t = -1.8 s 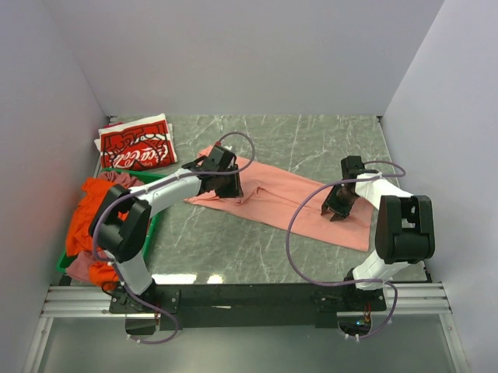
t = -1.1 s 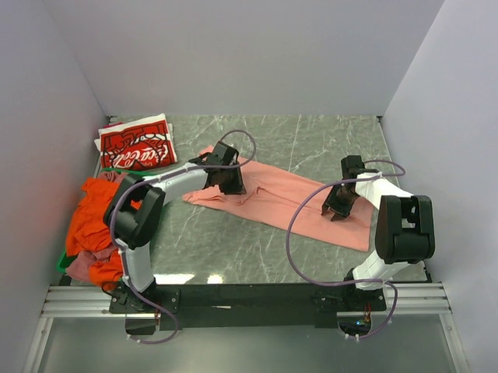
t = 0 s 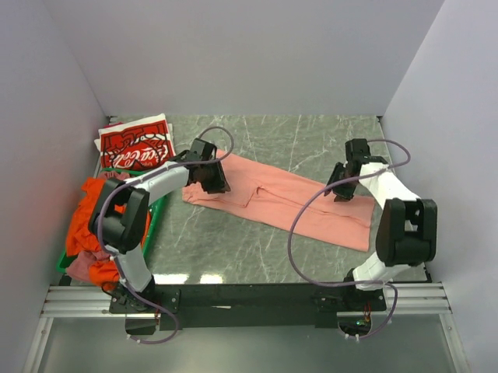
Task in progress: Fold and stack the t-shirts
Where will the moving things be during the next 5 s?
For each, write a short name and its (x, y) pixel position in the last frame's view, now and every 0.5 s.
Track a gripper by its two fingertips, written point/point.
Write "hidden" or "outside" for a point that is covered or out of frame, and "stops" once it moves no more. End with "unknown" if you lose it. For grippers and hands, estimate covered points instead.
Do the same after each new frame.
salmon pink t-shirt: (281, 200) (278, 201) (274, 202) (273, 202) (273, 202) (273, 202) (271, 200) (269, 195) stops
robot's left gripper: (225, 191)/(230, 190) (222, 191)/(226, 190) (227, 163)/(232, 162) (218, 160)/(226, 159) (229, 164)/(236, 161) (231, 171)/(238, 169) (242, 162)/(248, 160) (247, 155)/(254, 154) (239, 135)/(251, 135) (221, 203)/(233, 204) (220, 228)/(233, 228)
robot's right gripper: (325, 195)/(334, 199) (316, 206)/(324, 210) (295, 230)/(303, 234) (301, 229)/(310, 233) (307, 252)/(316, 257) (297, 257)/(306, 262) (278, 262)/(288, 266) (254, 251)/(264, 254) (263, 242)/(276, 245) (298, 265)/(313, 269) (301, 261)/(313, 266)

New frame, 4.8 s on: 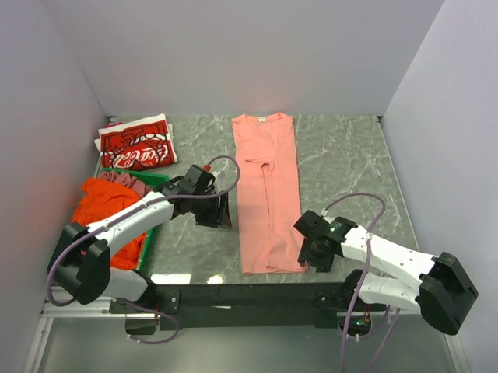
salmon pink t-shirt: (269, 195) (269, 195) (269, 195) (269, 195) (269, 195) (269, 195) (269, 192) (268, 186) (267, 178) (265, 169) (265, 163)
robot's left gripper: (218, 226)/(231, 226) (224, 237)/(237, 238) (233, 257)/(245, 257) (236, 264)/(246, 264) (239, 268)/(247, 268) (245, 270)/(247, 270) (243, 266)/(243, 266) (246, 248)/(246, 248) (245, 224)/(245, 224) (243, 195)/(243, 195) (241, 172)/(241, 172)
robot's right gripper: (303, 264)/(316, 269) (303, 266)/(312, 270) (304, 267)/(306, 268) (304, 267)/(306, 268) (304, 267)/(306, 268) (303, 267)/(306, 268) (303, 266)/(303, 266) (299, 249)/(299, 249) (297, 227)/(297, 227) (294, 195)/(294, 195) (291, 167)/(291, 167)

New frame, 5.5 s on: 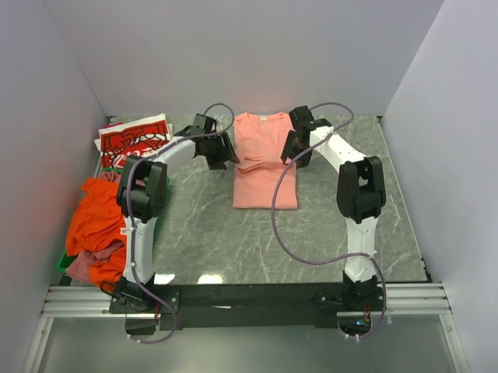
salmon pink t-shirt: (265, 162) (265, 162) (265, 162) (265, 162) (265, 162) (265, 162) (264, 166) (262, 175) (261, 184) (260, 195) (264, 193)
robot's left gripper: (228, 168)/(239, 162) (224, 189)/(237, 184) (228, 200)/(241, 197) (228, 201)/(241, 198) (231, 205)/(238, 203) (235, 207)/(238, 207) (238, 205)/(238, 205) (233, 196)/(233, 196) (221, 218)/(221, 218) (223, 211)/(223, 211) (231, 184)/(231, 184)
robot's right gripper: (285, 163)/(296, 167) (293, 184)/(303, 188) (291, 203)/(299, 207) (293, 207)/(295, 208) (294, 207)/(295, 207) (294, 207)/(295, 207) (295, 204)/(295, 204) (297, 196)/(297, 196) (294, 219)/(294, 219) (300, 217)/(300, 217) (304, 184)/(304, 184)

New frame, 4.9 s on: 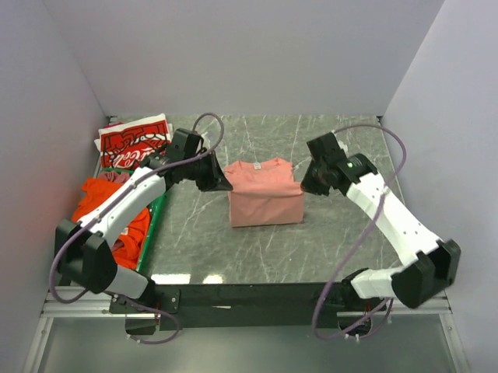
salmon pink t-shirt: (264, 194) (263, 190) (262, 189) (262, 187) (262, 187) (262, 187) (262, 187) (262, 187) (263, 187) (265, 187) (258, 178)
robot's left gripper: (231, 187)/(231, 187) (227, 168)/(227, 168) (227, 169)/(227, 169) (216, 171)/(227, 163) (210, 179)/(223, 171) (215, 197)/(227, 189) (222, 203)/(232, 195) (228, 198)/(236, 190) (238, 197)/(247, 190) (252, 195)/(259, 191) (249, 184)/(249, 184)
robot's right gripper: (305, 188)/(305, 188) (295, 163)/(295, 163) (290, 164)/(290, 164) (285, 155)/(296, 158) (285, 159)/(295, 162) (276, 196)/(285, 198) (276, 201)/(285, 203) (276, 201)/(285, 203) (276, 201)/(285, 203) (276, 201)/(285, 203) (275, 197)/(285, 199)

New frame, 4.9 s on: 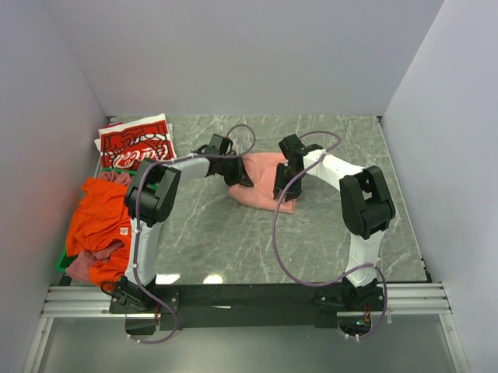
salmon pink t-shirt: (264, 181) (221, 160) (196, 143) (178, 137) (159, 127) (154, 125) (146, 129) (143, 139) (140, 142) stops
robot's left gripper: (251, 185)/(251, 185) (201, 162)/(201, 162) (183, 139)/(183, 139) (165, 135)/(165, 135) (149, 123)/(149, 123) (143, 122)/(143, 122) (136, 127)/(136, 127) (119, 146)/(132, 142) (95, 145)/(120, 133) (128, 168)/(153, 156) (141, 188)/(165, 176)
robot's right gripper: (275, 198)/(285, 200) (277, 196)/(288, 198) (277, 199)/(288, 201) (279, 203)/(290, 205) (280, 205)/(291, 207) (280, 205)/(291, 207) (280, 205)/(291, 208) (279, 205)/(291, 207) (284, 193)/(297, 195) (297, 192)/(311, 195) (303, 192)/(316, 194)

